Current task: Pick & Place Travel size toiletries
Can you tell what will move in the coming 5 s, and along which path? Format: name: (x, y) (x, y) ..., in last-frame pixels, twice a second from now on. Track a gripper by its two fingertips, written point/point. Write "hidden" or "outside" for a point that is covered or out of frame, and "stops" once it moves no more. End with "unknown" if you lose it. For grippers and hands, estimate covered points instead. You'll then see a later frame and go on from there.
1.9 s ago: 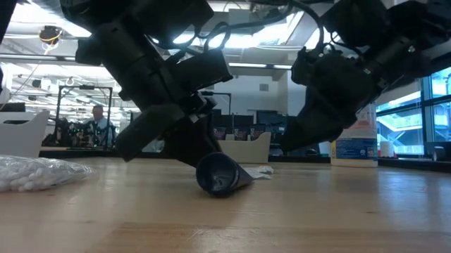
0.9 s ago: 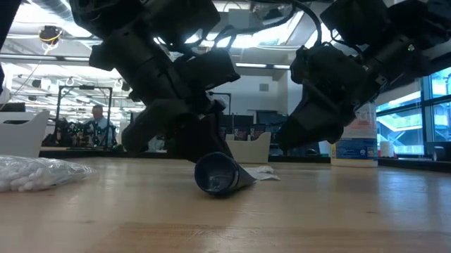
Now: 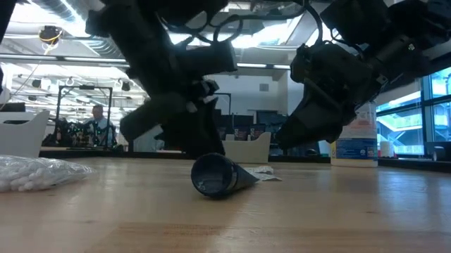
flat white packet: (249, 174) (251, 173) (254, 173) (256, 174) stops
robot's left gripper: (222, 155)/(217, 164) (226, 174)/(223, 181) (224, 184)/(221, 190) (227, 184)/(225, 190) (235, 184)/(233, 188) (235, 184)/(233, 189) (234, 185)/(233, 189) (234, 186)/(232, 190) (235, 186)/(233, 190) (236, 186)/(234, 189) (236, 182)/(234, 187)
robot's right gripper: (278, 137)/(280, 145) (279, 137)/(280, 145) (313, 152)/(305, 160) (306, 168)/(296, 158) (293, 181)/(285, 165) (299, 178)/(291, 163) (302, 183)/(293, 169) (297, 180)/(292, 170) (294, 180)/(293, 180) (295, 170)/(295, 170) (312, 177)/(305, 169)

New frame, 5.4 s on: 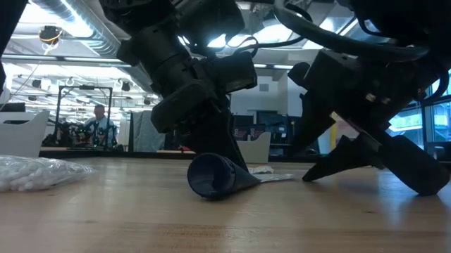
flat white packet: (260, 176) (260, 175) (260, 173) (267, 159) (276, 137) (277, 118) (275, 100) (274, 86) (273, 86) (273, 86) (240, 65)
robot's left gripper: (241, 180)/(239, 184) (247, 179)/(245, 181) (247, 178)/(246, 181) (234, 174)/(229, 178) (230, 151)/(217, 159) (260, 100)/(250, 121) (258, 83)/(248, 107) (261, 74)/(254, 90) (254, 76)/(252, 84) (253, 79)/(253, 79) (246, 81)/(246, 81)
robot's right gripper: (304, 184)/(288, 161) (298, 181)/(287, 164) (294, 178)/(291, 175) (301, 170)/(301, 170) (312, 135)/(312, 135) (312, 129)/(312, 129) (303, 96)/(303, 96) (304, 93)/(304, 93) (304, 93)/(304, 93) (304, 93)/(304, 93) (315, 102)/(306, 99)

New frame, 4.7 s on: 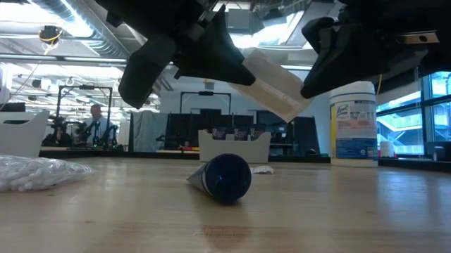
flat white packet: (273, 86) (217, 51) (160, 28) (99, 54) (37, 79) (1, 107) (2, 115) (0, 118) hidden hidden hidden
robot's left gripper: (253, 79)/(253, 79) (226, 66)/(226, 66) (126, 5)/(126, 5) outside outside outside outside outside outside outside outside
robot's right gripper: (305, 93)/(304, 93) (330, 105)/(317, 101) (338, 73)/(328, 77) (329, 69)/(322, 75) (323, 73)/(318, 77) stops

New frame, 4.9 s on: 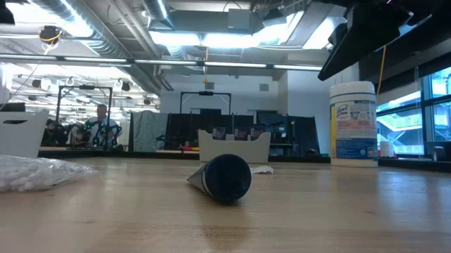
clear bag of cotton swabs: (34, 174) (34, 174) (34, 174) (34, 174) (34, 174) (34, 174) (34, 174) (34, 174) (33, 174) (39, 169) (60, 159)
robot's left gripper: outside outside (53, 40)/(28, 39) (77, 36)/(48, 30) (35, 86)/outside (24, 128)/outside (27, 165)/outside (19, 177)/outside (12, 181)/outside outside (72, 147)/(72, 147)

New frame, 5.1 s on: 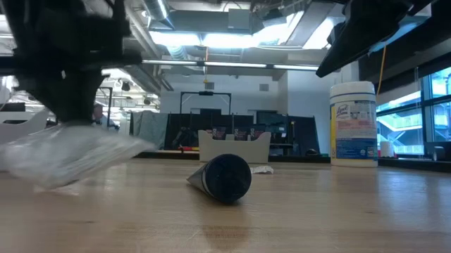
clear bag of cotton swabs: (71, 154) (139, 108) (193, 63) (218, 42) (219, 42) (218, 41) (219, 41) (220, 42) (232, 49) (288, 57) (384, 60)
robot's left gripper: (87, 139)/(87, 139) (144, 94)/(144, 94) (195, 38)/(195, 38) (211, 24)/(211, 24) (211, 24)/(211, 24) (212, 21)/(212, 22) (212, 22)/(212, 22) (214, 24)/(213, 26) (208, 24)/(202, 37) (169, 32)/(160, 37) (159, 34)/(151, 38)
robot's right gripper: (324, 68)/(319, 75) (313, 47)/(308, 60) (276, 16)/(274, 40) outside/(262, 21) (259, 4)/(258, 27) (259, 11)/(258, 21) (259, 15)/(259, 17) (259, 15)/(259, 16) (265, 12)/(265, 13) (317, 15)/(316, 15) outside

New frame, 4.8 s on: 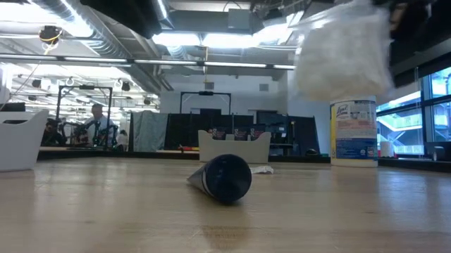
clear bag of cotton swabs: (342, 54) (448, 69) hidden hidden hidden hidden hidden hidden hidden hidden hidden
robot's left gripper: (159, 34)/(151, 37) (159, 34)/(152, 38) (159, 33)/(153, 37) (164, 30)/(157, 34) (164, 30)/(157, 34) (164, 30)/(157, 34) (164, 30)/(157, 34) (164, 30)/(157, 34) (166, 28)/(159, 31) (154, 33)/(144, 33) (167, 58)/(146, 57)
robot's right gripper: (376, 1)/(376, 2) outside outside outside outside outside outside outside outside outside outside/(380, 1)

